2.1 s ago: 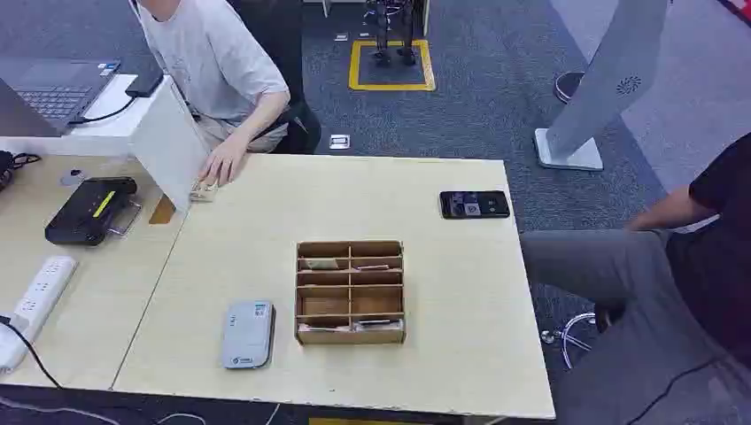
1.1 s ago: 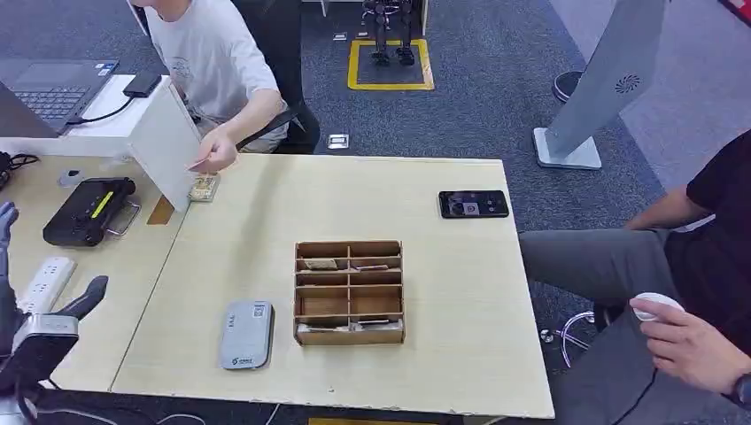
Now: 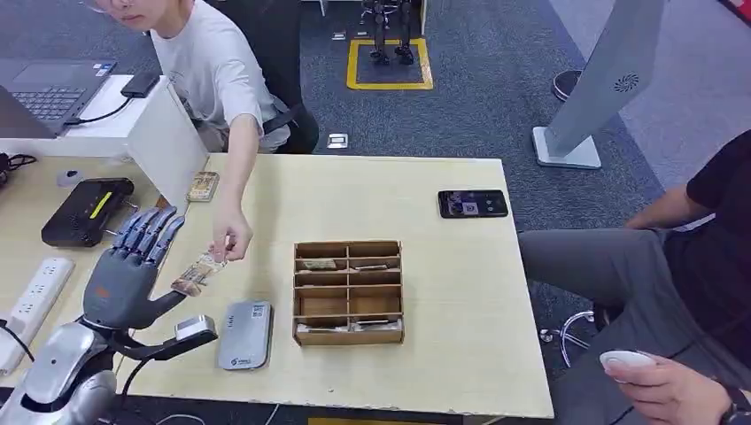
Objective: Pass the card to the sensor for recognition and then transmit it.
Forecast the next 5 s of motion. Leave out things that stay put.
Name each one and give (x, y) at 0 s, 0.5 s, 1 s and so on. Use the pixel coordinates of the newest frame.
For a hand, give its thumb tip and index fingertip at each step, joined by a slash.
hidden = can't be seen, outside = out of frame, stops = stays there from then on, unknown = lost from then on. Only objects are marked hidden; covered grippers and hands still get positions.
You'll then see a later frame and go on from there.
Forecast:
yellow patterned card: (199, 271) (183, 262) (169, 253) (165, 247) (167, 245) (185, 251) (209, 304) (233, 370) (243, 365) (245, 351) (228, 339)
round white and black device: (628, 364) (635, 367) (643, 369) (654, 364) (686, 356) (701, 354) (682, 352) (658, 353) (649, 360) (641, 380) (631, 403)
left robot hand: (187, 290)/(182, 218) (172, 279)/(171, 227) (160, 267)/(162, 234) (155, 251)/(158, 237) (156, 249)/(160, 237) (173, 253)/(175, 239) (196, 304)/(200, 289) (221, 367)/(227, 353) (232, 361)/(237, 348) (233, 348)/(238, 334) (214, 338)/(217, 324)
middle human hand: (218, 256)/(227, 258) (205, 249)/(213, 252) (195, 241)/(203, 247) (203, 233)/(211, 247) (243, 212)/(255, 228) stops
human hand on the right: (641, 353)/(606, 367) (642, 355)/(613, 372) (646, 356)/(620, 375) (658, 351)/(630, 369) (684, 339)/(652, 352) (705, 338)/(668, 345) (684, 337)/(651, 345) (658, 338)/(629, 349) (648, 348)/(620, 358) (639, 367)/(613, 379) (626, 390)/(604, 405)

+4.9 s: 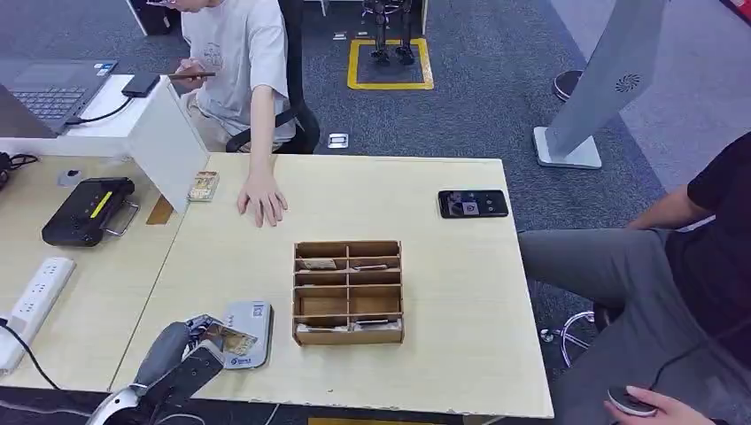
yellow patterned card: (231, 339) (217, 337) (214, 341) (222, 348) (266, 331) (269, 300) (256, 258) (249, 228) (239, 204) (233, 191) (227, 185)
gray card reader: (246, 335) (246, 335) (248, 332) (253, 319) (259, 308) stops
dark smartphone: (188, 75) (181, 70) (183, 67) (188, 78) (206, 115) (214, 131) (219, 136) (217, 136) (215, 136) (214, 135) (209, 128)
round white and black device: (632, 402) (625, 406) (622, 397) (613, 361) (620, 357) (630, 347) (615, 322) (594, 311) (578, 306) (581, 310) (641, 299)
left robot hand: (218, 338)/(221, 324) (203, 337)/(204, 323) (200, 339)/(201, 325) (208, 346)/(210, 332) (252, 330)/(255, 315) (257, 301)/(256, 287) (243, 260)/(238, 245) (237, 230)/(230, 213) (231, 207)/(224, 190) (228, 197)/(224, 174) (226, 201)/(221, 158)
human hand on the left: (199, 68)/(198, 81) (195, 63)/(204, 76) (195, 60)/(204, 74) (196, 69)/(204, 83) (201, 102)/(198, 118) (210, 117)/(202, 128) (213, 122)/(206, 135) (209, 122)/(203, 134) (208, 122)/(201, 133) (207, 122)/(201, 132) (203, 115)/(197, 126)
middle human hand: (241, 212)/(258, 225) (241, 212)/(258, 225) (241, 212)/(258, 225) (241, 212)/(258, 225) (242, 219)/(259, 232) (245, 245)/(261, 261) (241, 241)/(256, 256) (232, 210)/(251, 216) (238, 194)/(243, 204) (249, 190)/(238, 205) (242, 180)/(232, 191)
human hand on the right: (628, 389)/(606, 404) (620, 393)/(600, 410) (616, 385)/(598, 401) (610, 351)/(589, 364) (618, 347)/(593, 357) (627, 333)/(599, 344) (614, 309)/(588, 321) (597, 299)/(568, 309) (584, 295)/(552, 305) (584, 297)/(554, 309) (645, 289)/(613, 292)

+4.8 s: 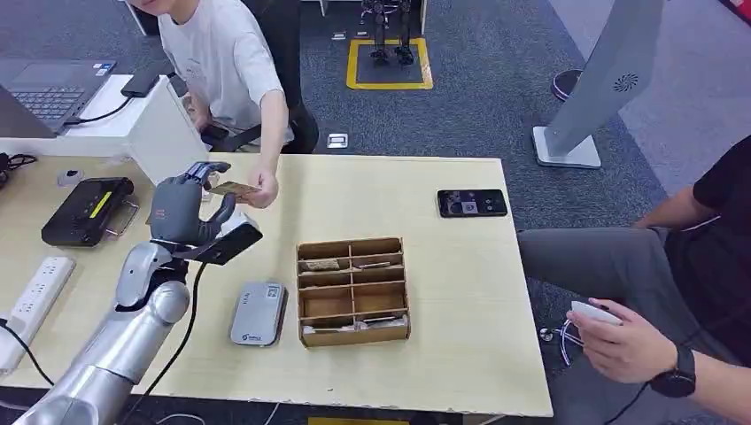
yellow patterned card: (235, 189) (215, 178) (207, 179) stops
dark smartphone: (214, 134) (202, 120) (181, 79) (165, 53) (156, 58) (147, 63) (137, 67) (134, 64) (132, 60) stops
round white and black device: (596, 316) (709, 275) (722, 281) (714, 290) (699, 293) (685, 297) (676, 302) (669, 305) (662, 308) stops
left robot hand: (230, 196)/(228, 166) (219, 209)/(211, 146) (285, 310)/(285, 232) (323, 372)/(331, 290) (318, 362)/(337, 293) (315, 356)/(343, 299) (317, 369)/(348, 310) (315, 370)/(347, 311) (314, 371)/(345, 312) (315, 367)/(343, 306) (318, 353)/(334, 324)
human hand on the left: (207, 121)/(201, 131) (198, 107)/(191, 119) (176, 66)/(183, 83) (159, 42)/(175, 60) (150, 45)/(163, 64) (138, 49)/(148, 69) (120, 53)/(131, 70) (118, 50)/(130, 67) stops
middle human hand: (252, 188)/(239, 200) (227, 168)/(222, 178) (218, 172)/(219, 180) (211, 176)/(216, 183) (207, 183)/(213, 190) stops
human hand on the right: (591, 299)/(568, 313) (726, 274)/(682, 259) (737, 278)/(697, 270) (730, 286)/(688, 282) (713, 290)/(674, 287) (698, 295)/(660, 293) (689, 300)/(652, 299) (684, 302)/(646, 302) (679, 305)/(640, 306) (677, 307)/(639, 311) (679, 309)/(644, 313)

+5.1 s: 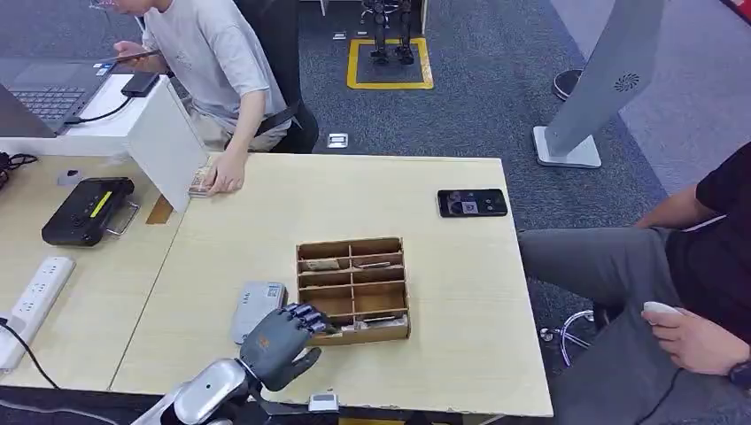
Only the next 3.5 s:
yellow picture card: (327, 329) (322, 337) (289, 290) (257, 243) (225, 196) (213, 183) (202, 174) (196, 174)
brown divided organizer box: (353, 291) (350, 302) (349, 304) stops
round white and black device: (663, 313) (716, 296) (695, 298) (674, 300) (652, 302) (653, 311) (676, 357) (709, 418)
left robot hand: (318, 350)/(332, 329) (319, 342)/(326, 330) (283, 288)/(294, 280) (246, 235)/(261, 230) (210, 182)/(229, 180) (204, 178)/(216, 166) (203, 177)/(207, 144) (208, 177)/(205, 122)
middle human hand: (205, 184)/(210, 194) (204, 158)/(212, 180) (205, 156)/(222, 180) (206, 154)/(232, 180) (207, 151)/(242, 180) (209, 165)/(223, 191) (207, 171)/(208, 197) (202, 168)/(203, 195)
human hand on the right: (679, 309)/(644, 313) (736, 297)/(690, 294) (717, 297)/(669, 297) (697, 298)/(648, 301) (678, 298)/(627, 305) (680, 307)/(625, 315) (697, 347)/(653, 352) (722, 398)/(696, 399)

